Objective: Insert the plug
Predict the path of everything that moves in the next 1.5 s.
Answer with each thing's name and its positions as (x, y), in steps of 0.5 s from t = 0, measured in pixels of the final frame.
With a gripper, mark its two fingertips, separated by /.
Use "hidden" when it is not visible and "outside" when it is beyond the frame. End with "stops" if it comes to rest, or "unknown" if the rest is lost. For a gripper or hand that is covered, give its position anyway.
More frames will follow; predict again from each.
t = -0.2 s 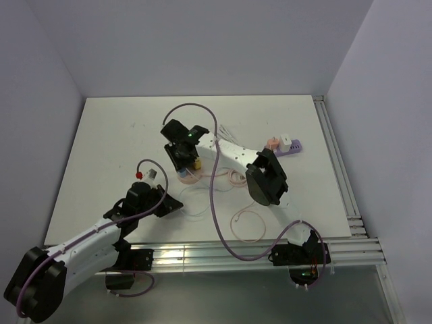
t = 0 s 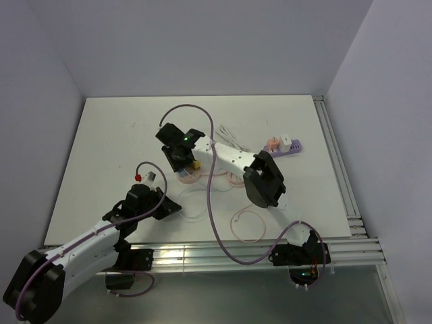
blue charger plug: (181, 172) (178, 170) hidden (176, 165)
robot's left gripper: (180, 207)/(180, 207) (177, 207)/(177, 207) (168, 209)/(179, 203) (163, 192)/(179, 184)
robot's right gripper: (177, 172)/(183, 169) (173, 171)/(178, 168) (170, 177)/(188, 167) (182, 163)/(203, 152)

